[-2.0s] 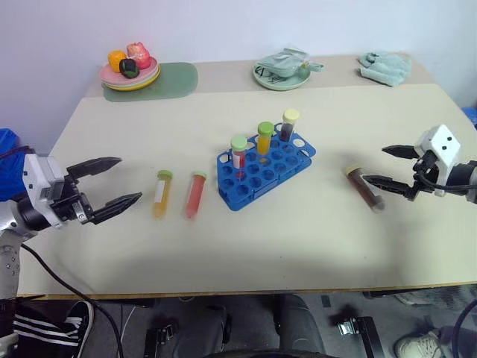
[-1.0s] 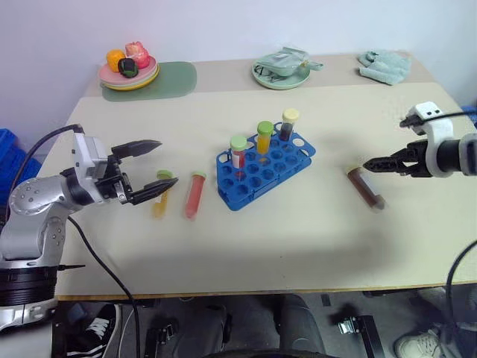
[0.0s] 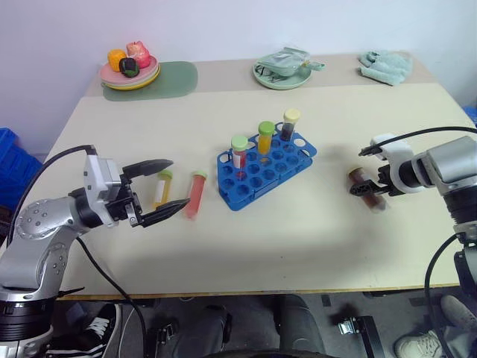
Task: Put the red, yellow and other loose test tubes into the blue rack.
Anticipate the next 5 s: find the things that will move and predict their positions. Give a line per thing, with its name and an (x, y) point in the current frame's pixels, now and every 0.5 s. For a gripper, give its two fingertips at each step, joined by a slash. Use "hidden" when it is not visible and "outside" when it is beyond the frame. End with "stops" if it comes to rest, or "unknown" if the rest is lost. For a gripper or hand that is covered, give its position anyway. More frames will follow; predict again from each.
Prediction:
dark brown test tube with cream cap: (367, 188) (361, 174) (332, 125) (314, 127) (295, 129) (288, 129) (292, 129) (291, 133) (292, 142) (296, 142) (297, 142)
yellow test tube with green cap: (162, 194) (161, 194) (158, 195) (153, 197) (148, 199) (148, 199) (148, 199) (148, 199) (148, 199) (153, 197) (153, 197)
red test tube with light green cap: (195, 195) (194, 195) (191, 196) (187, 197) (183, 198) (183, 198) (183, 198) (183, 198) (183, 198) (187, 197) (187, 197)
left gripper: (174, 162)/(190, 200) (171, 159)/(187, 196) (160, 144)/(177, 182) (157, 141)/(174, 179) (153, 138)/(170, 176) (153, 139)/(170, 177) (153, 139)/(170, 177) (150, 138)/(168, 175) (152, 136)/(171, 174) (125, 151)/(151, 178) (105, 179)/(127, 173)
right gripper: (362, 187)/(350, 191) (356, 173)/(349, 174) (333, 118)/(321, 126) (316, 121)/(303, 127) (299, 125)/(285, 128) (294, 122)/(279, 128) (298, 122)/(282, 127) (296, 128)/(281, 132) (303, 124)/(277, 139) (333, 135)/(319, 169) (323, 157)/(324, 196)

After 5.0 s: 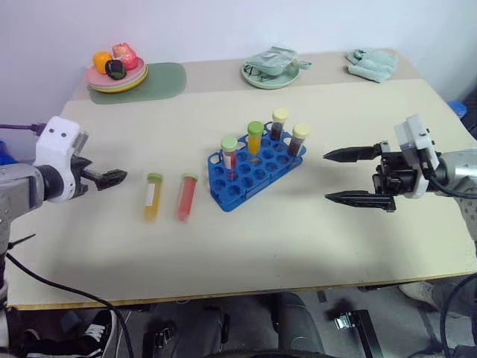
dark brown test tube with cream cap: (297, 142) (297, 142) (297, 142) (297, 142) (297, 142) (298, 142) (305, 144) stops
yellow test tube with green cap: (153, 197) (153, 197) (153, 197) (153, 196) (153, 195) (139, 157) (212, 91) (272, 122) (288, 139) (296, 149) (296, 148)
red test tube with light green cap: (187, 197) (187, 197) (187, 197) (187, 197) (187, 197) (189, 196) (194, 195) stops
left gripper: (105, 179)/(127, 173) (120, 181)/(139, 179) (134, 184)/(150, 186) (147, 191)/(160, 193) (152, 194)/(161, 195) (144, 162)/(148, 160) (206, 91)/(221, 103) (268, 117)/(279, 131) (280, 139)/(290, 151) (290, 150)/(300, 160) (290, 149)/(302, 159)
right gripper: (323, 157)/(324, 196) (320, 159)/(321, 198) (318, 161)/(318, 199) (318, 161)/(317, 198) (318, 159)/(316, 197) (323, 154)/(317, 190) (326, 147)/(315, 181) (349, 146)/(335, 177) (355, 145)/(340, 176) (357, 146)/(341, 177) (360, 145)/(343, 176)

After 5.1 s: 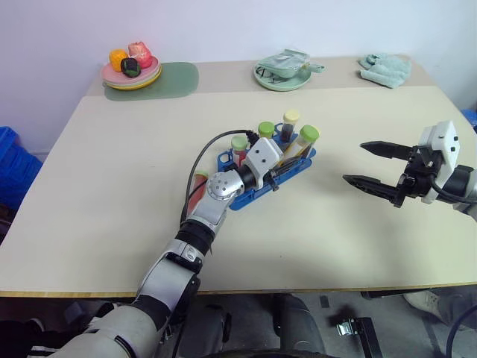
dark brown test tube with cream cap: (307, 145) (307, 145) (307, 145) (307, 145) (306, 145) (301, 144) stops
yellow test tube with green cap: (295, 148) (290, 152) (285, 157) (282, 160) (282, 160) (277, 159) (274, 159) stops
red test tube with light green cap: (197, 194) hidden hidden hidden (202, 195) (198, 196) (196, 197) (198, 196) (184, 195) (165, 195) (161, 197)
left gripper: (290, 148)/(302, 158) (286, 143)/(301, 162) (283, 139)/(302, 165) (268, 108)/(292, 143) (217, 102)/(242, 121) (176, 152)/(196, 151) (181, 180)/(198, 184) (191, 201)/(206, 207) (177, 201)/(189, 204) (161, 196)/(174, 198) (158, 189)/(172, 193)
right gripper: (360, 145)/(343, 176) (360, 142)/(343, 174) (360, 138)/(342, 171) (360, 135)/(342, 168) (359, 134)/(341, 167) (356, 134)/(340, 167) (355, 134)/(339, 167) (355, 134)/(338, 167) (354, 133)/(338, 166) (350, 131)/(334, 164) (346, 132)/(331, 165)

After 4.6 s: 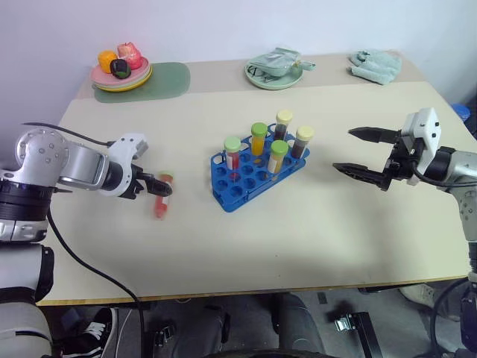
red test tube with light green cap: (162, 196) (161, 197) (158, 196) (154, 130) (203, 107) (245, 142) (253, 162) (256, 166) (255, 171) (252, 176) (250, 177)
left gripper: (157, 189)/(172, 191) (158, 189)/(172, 194) (157, 192)/(167, 194) (152, 129)/(164, 133) (200, 105)/(213, 114) (242, 138)/(253, 151) (249, 158)/(259, 172) (252, 162)/(263, 175) (252, 166)/(264, 182) (232, 162)/(248, 187) (197, 150)/(216, 185)
right gripper: (348, 131)/(332, 165) (346, 132)/(331, 165) (345, 133)/(330, 166) (347, 135)/(332, 168) (349, 146)/(339, 179) (353, 153)/(344, 186) (357, 154)/(347, 187) (360, 153)/(349, 187) (362, 151)/(350, 185) (358, 151)/(347, 185) (353, 154)/(344, 188)

